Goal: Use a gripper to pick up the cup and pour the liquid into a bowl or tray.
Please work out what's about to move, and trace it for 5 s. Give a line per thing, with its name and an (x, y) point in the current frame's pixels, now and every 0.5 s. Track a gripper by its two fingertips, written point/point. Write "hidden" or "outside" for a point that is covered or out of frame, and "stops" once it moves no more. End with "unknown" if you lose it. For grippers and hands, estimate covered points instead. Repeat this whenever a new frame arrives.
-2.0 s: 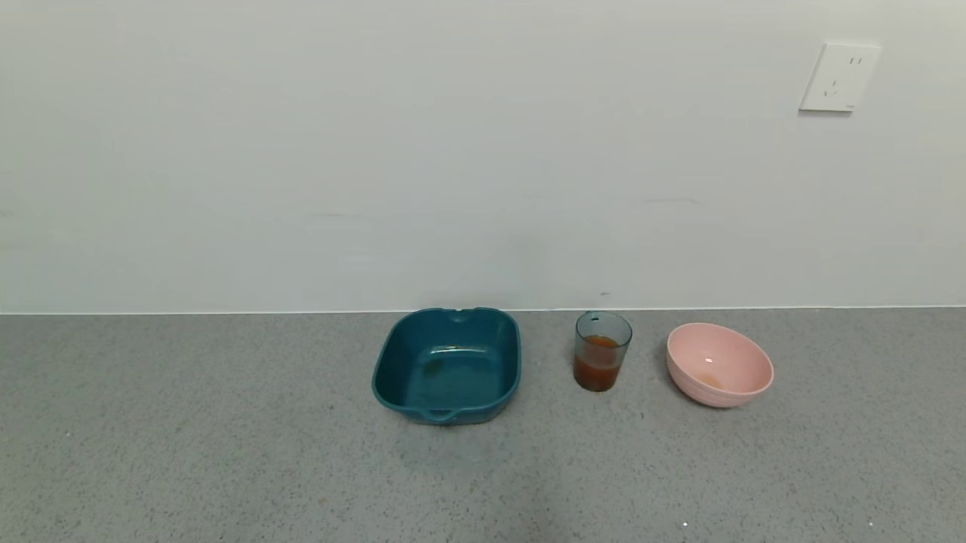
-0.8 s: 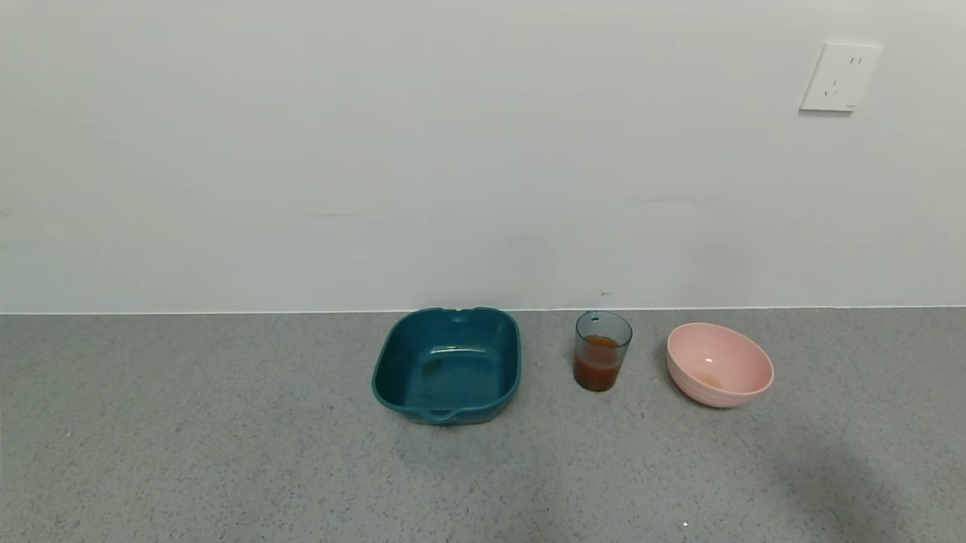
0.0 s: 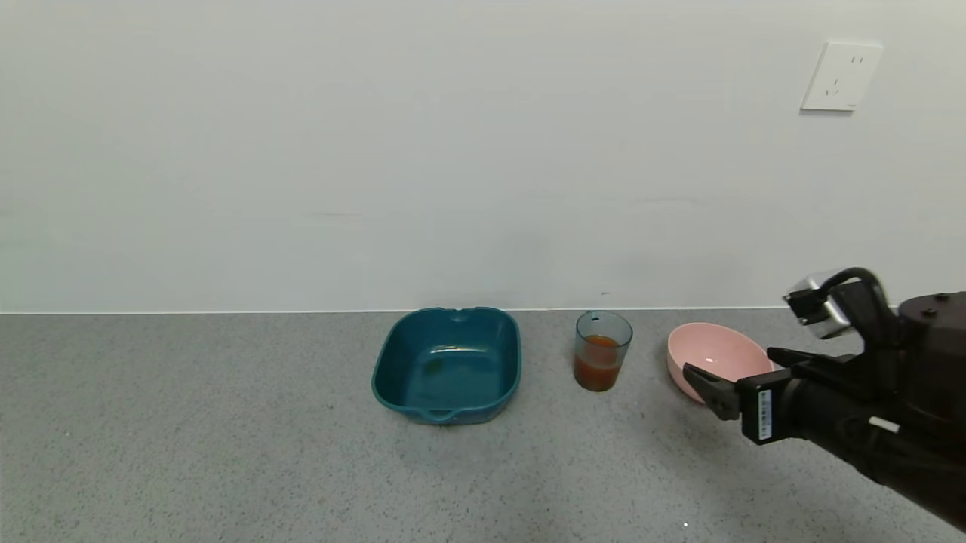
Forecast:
robot's right gripper: (690, 369)/(770, 353) (621, 401)/(693, 389) (596, 418)/(663, 408) (586, 412)/(648, 402) (578, 381)/(637, 373) (574, 366)/(631, 360) (573, 357)/(629, 352) (570, 353)/(625, 349) (568, 351)/(622, 347) stops

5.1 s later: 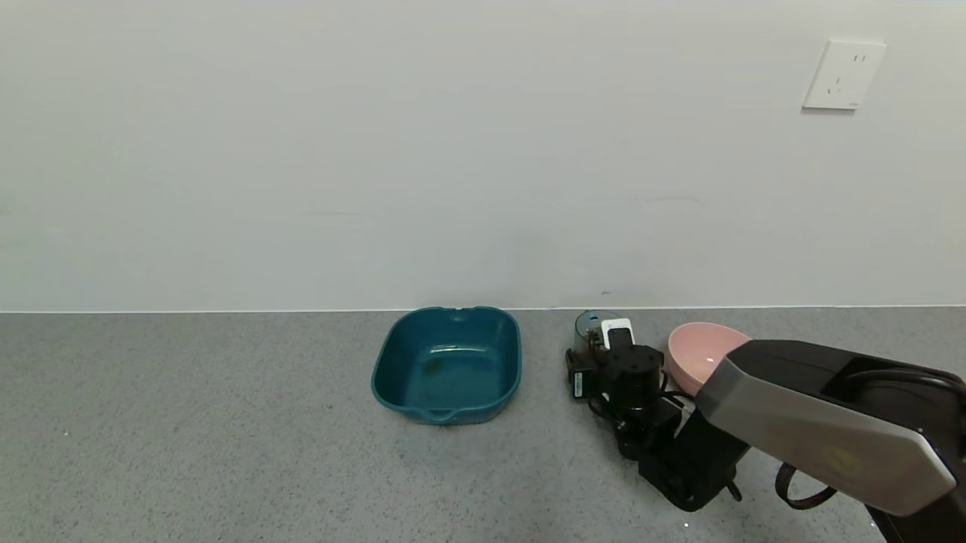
translucent blue-green cup: (598, 350) (602, 337) (593, 317) (589, 298) (587, 287) (584, 284) (575, 294) (568, 306) (567, 306) (560, 302) (558, 302)
robot's right gripper: (574, 350)/(617, 347) (576, 341)/(619, 338) (568, 323)/(613, 318) (563, 309)/(610, 302) (564, 300)/(613, 289) (562, 301)/(610, 284) (557, 317)/(601, 293) (554, 331)/(595, 304) (554, 329)/(593, 300) (549, 326)/(587, 295) (550, 329)/(585, 296)

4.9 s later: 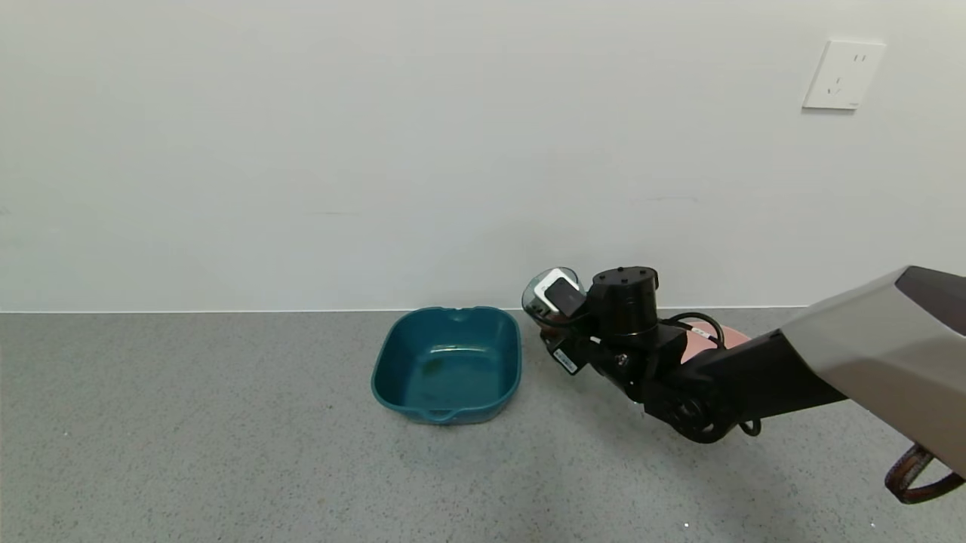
translucent blue-green cup: (558, 302) (557, 304) (550, 304) (543, 298) (536, 295) (532, 297) (527, 297) stops
robot's right gripper: (549, 328)/(585, 296) (551, 331)/(584, 298) (545, 335)/(577, 300) (539, 328)/(570, 292) (533, 322)/(563, 286) (531, 326)/(559, 289) (533, 322)/(560, 285) (532, 324)/(555, 285) (536, 323)/(553, 282) (537, 320)/(550, 276) (537, 321)/(546, 277)

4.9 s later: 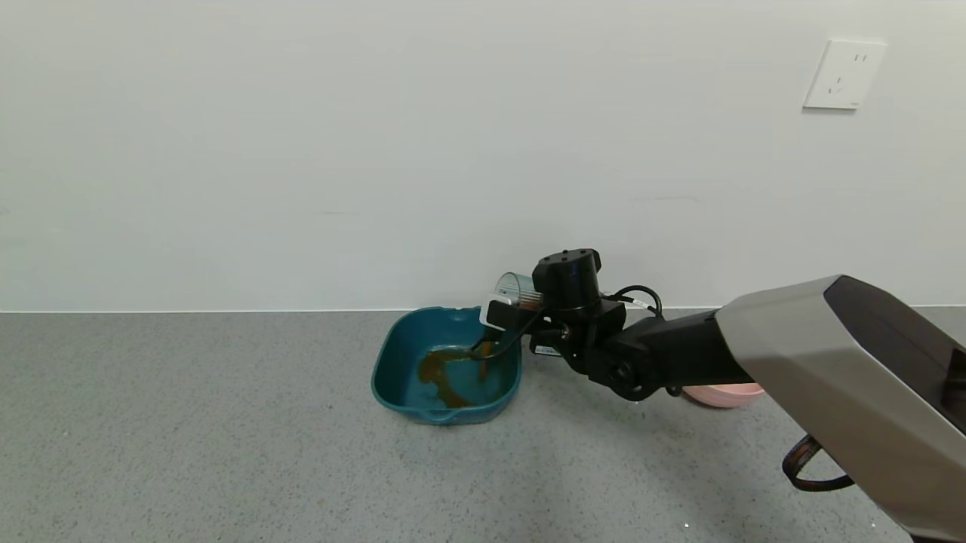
translucent blue-green cup: (525, 299) (521, 301) (520, 304) (519, 306) (518, 305) (514, 307) (508, 310) (506, 312) (504, 312) (504, 311) (507, 298)
robot's right gripper: (537, 321)/(547, 277) (536, 319)/(543, 275) (536, 322)/(539, 278) (535, 321)/(535, 276) (536, 319)/(530, 275) (536, 320)/(526, 276) (535, 319)/(521, 277) (533, 319)/(514, 278) (533, 318)/(512, 277) (533, 316)/(512, 276) (532, 308)/(520, 263)

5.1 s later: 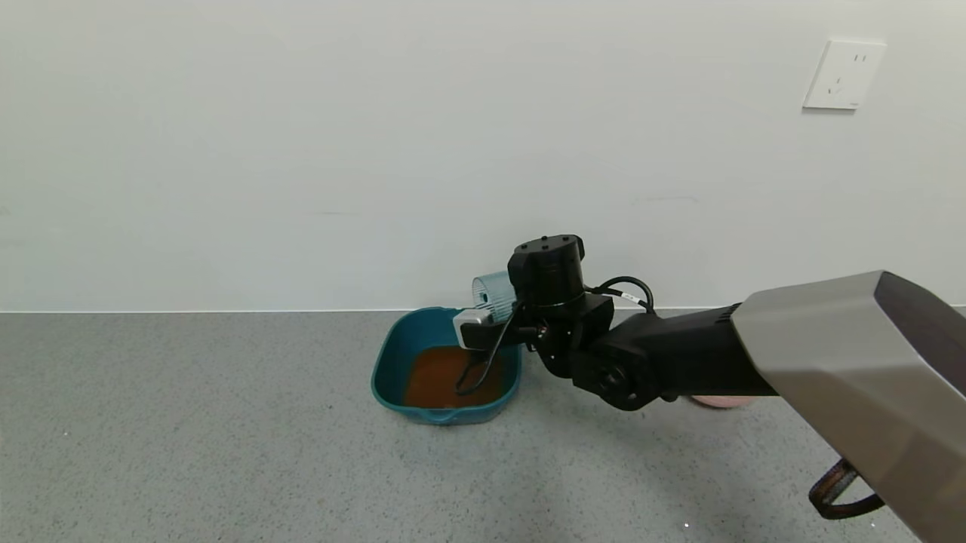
translucent blue-green cup: (507, 296) (532, 301) (558, 306) (581, 310) (585, 300) (588, 311) (590, 322) (588, 335) (587, 347) stops
robot's right gripper: (532, 309)/(522, 263) (541, 319)/(558, 269) (554, 314)/(602, 280) (558, 335)/(614, 314) (558, 318)/(614, 306) (565, 319)/(615, 313) (564, 330)/(610, 325) (560, 340)/(603, 335) (562, 351)/(604, 345) stops

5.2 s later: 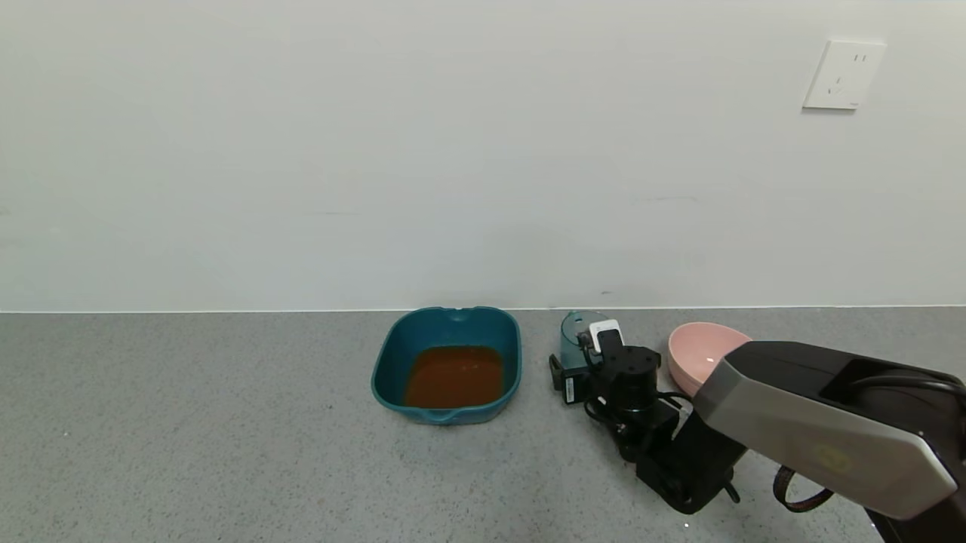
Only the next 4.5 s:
robot's right gripper: (555, 356)/(606, 348) (567, 372)/(622, 358) (621, 393)/(684, 368) (840, 452)/(914, 406) outside outside outside outside outside outside

